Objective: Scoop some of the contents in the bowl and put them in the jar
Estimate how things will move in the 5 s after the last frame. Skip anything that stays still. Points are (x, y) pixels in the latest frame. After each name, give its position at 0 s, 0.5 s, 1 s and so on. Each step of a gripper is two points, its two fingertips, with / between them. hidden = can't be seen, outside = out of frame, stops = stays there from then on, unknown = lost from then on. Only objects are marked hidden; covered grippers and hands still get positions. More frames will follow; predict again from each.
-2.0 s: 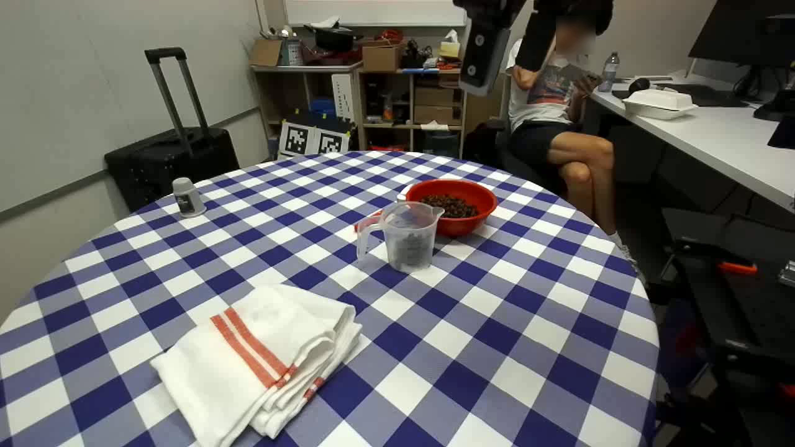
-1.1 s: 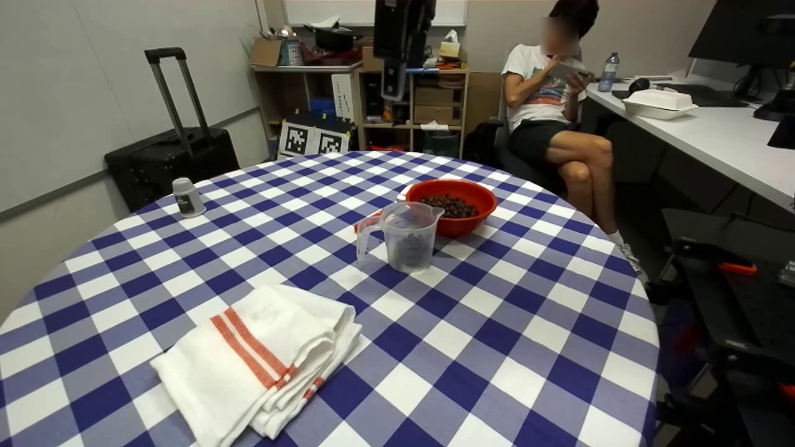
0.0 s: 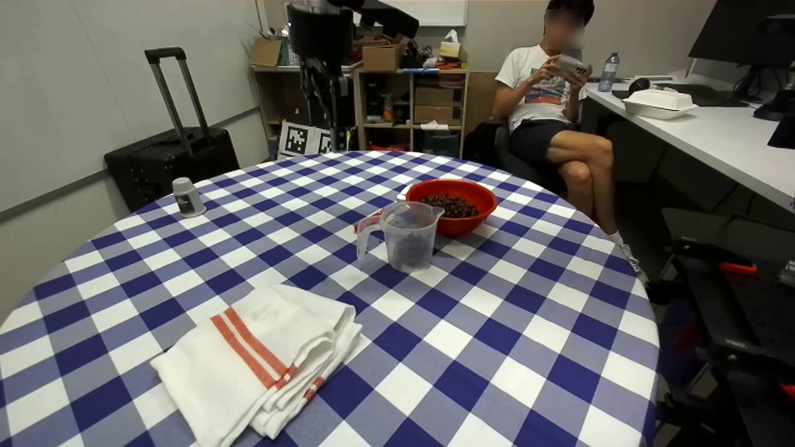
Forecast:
red-handled metal spoon: (384, 216) (384, 216) (384, 216) (384, 216) (385, 217) (383, 212) (366, 190) (348, 166) (352, 161) (375, 169) (400, 163)
gripper: (318, 126)/(338, 152) (331, 165)/(354, 188) (340, 189)/(365, 210) (349, 207)/(372, 226) (354, 223)/(366, 233) (349, 222)/(355, 227) (321, 193)/(324, 198) (289, 151)/(289, 156) (289, 133)/(287, 137) (324, 148)/(321, 152) (347, 137)/(344, 142)

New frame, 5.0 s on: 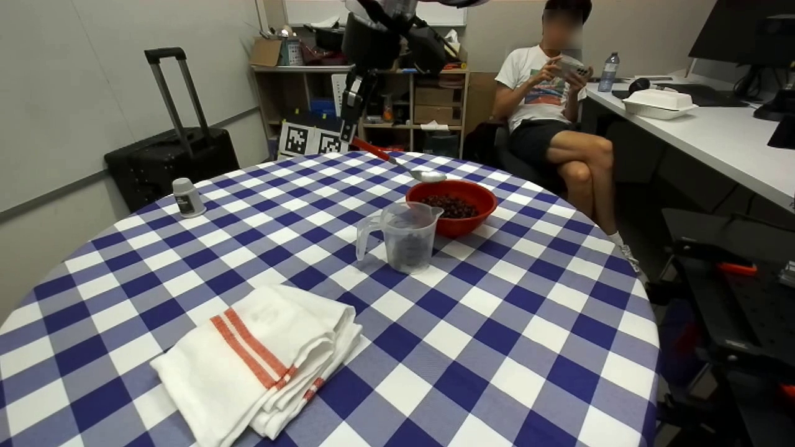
red-handled metal spoon: (400, 163) (391, 184) (399, 188) (408, 190) (418, 194) (425, 199) (425, 192) (422, 186) (420, 188) (418, 189) (414, 183)
spoonful of dark beans: (448, 206) (448, 206) (448, 206) (448, 206) (449, 206) (452, 205) (452, 200) (448, 195) (445, 196) (444, 195) (443, 189)
gripper: (347, 137)/(344, 142) (343, 150)/(339, 154) (357, 139)/(354, 142) (358, 145)/(355, 147) (379, 159)/(376, 161) (383, 172)/(381, 175) (382, 163)/(380, 167) (370, 156)/(369, 161) (364, 162)/(363, 168) (366, 171)/(366, 177) (360, 165)/(360, 171)

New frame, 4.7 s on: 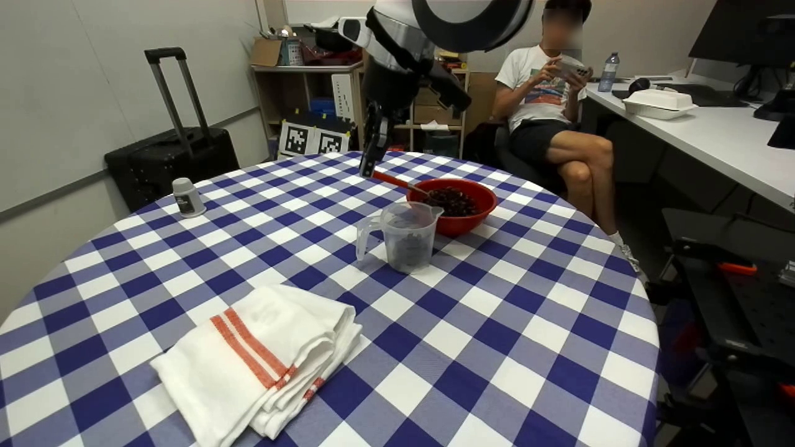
red-handled metal spoon: (417, 189) (412, 178) (402, 166) (386, 158) (374, 161) (366, 174) (361, 186) (358, 190) (352, 183) (353, 178) (361, 175)
spoonful of dark beans: (445, 195) (442, 184) (435, 172) (421, 165) (410, 168) (404, 180) (401, 194) (399, 202) (390, 197) (390, 194) (397, 193)
gripper: (363, 171)/(364, 177) (357, 160)/(358, 166) (346, 153)/(346, 159) (321, 136)/(321, 142) (308, 140)/(307, 146) (298, 156)/(297, 163) (295, 165)/(292, 171) (292, 166)/(288, 171) (294, 154)/(289, 158) (289, 143)/(283, 147) (305, 136)/(298, 140)

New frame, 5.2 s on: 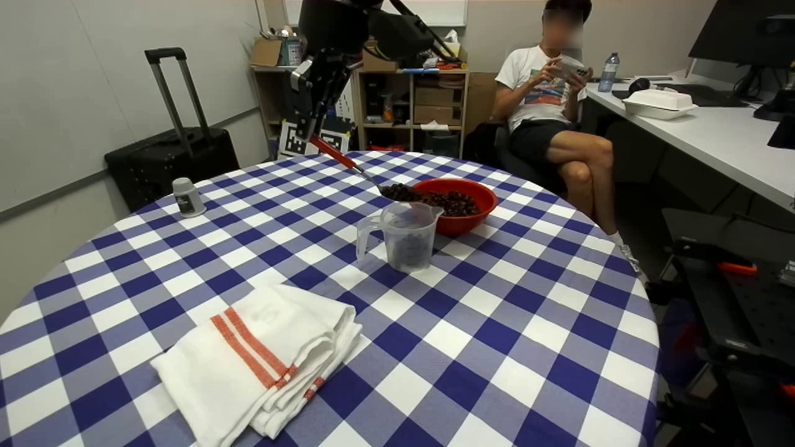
red-handled metal spoon: (364, 174) (371, 177) (368, 174) (363, 167) (365, 161) (369, 157) (371, 153) (371, 148) (370, 143) stops
spoonful of dark beans: (400, 192) (406, 196) (402, 195) (396, 191) (396, 187) (401, 186) (404, 195) (405, 221) (406, 246) (408, 255) (409, 257)
gripper: (309, 136)/(302, 140) (319, 140)/(312, 145) (317, 132)/(309, 137) (312, 119)/(304, 124) (315, 111)/(306, 116) (323, 107)/(313, 112) (326, 104)/(316, 109) (324, 100)/(315, 105) (324, 89)/(314, 94) (325, 84)/(315, 90) (328, 78)/(317, 84)

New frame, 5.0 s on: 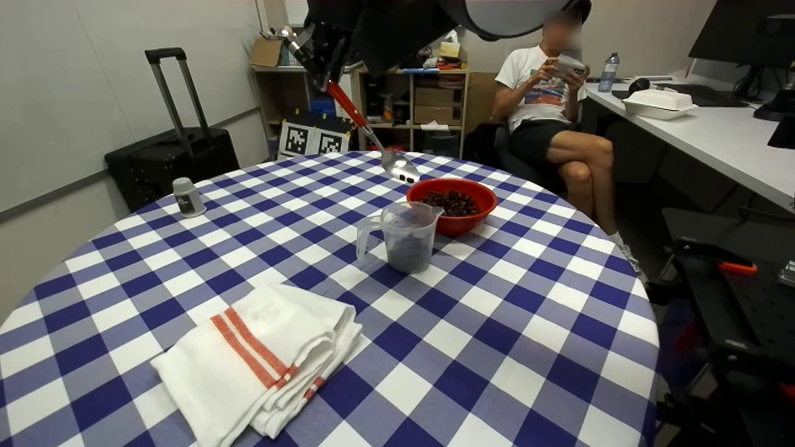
red-handled metal spoon: (374, 138) (378, 140) (383, 148) (424, 135) (468, 128) (511, 142) (514, 173) (520, 188) (517, 199) stops
gripper: (328, 78)/(317, 84) (333, 79)/(322, 85) (335, 92)/(325, 99) (368, 85)/(361, 92) (421, 95)/(415, 102) (463, 116)/(458, 123) (467, 149)/(463, 155) (474, 166)/(470, 172) (471, 178)/(468, 184) (477, 179)/(473, 186) (485, 169)/(470, 191)

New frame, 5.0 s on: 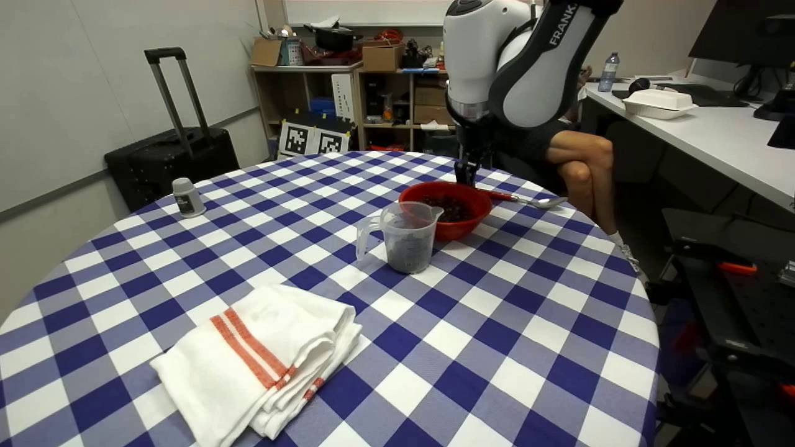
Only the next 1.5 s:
gripper: (485, 169)/(470, 191) (452, 131)/(429, 156) (424, 97)/(396, 118) (431, 93)/(402, 115)

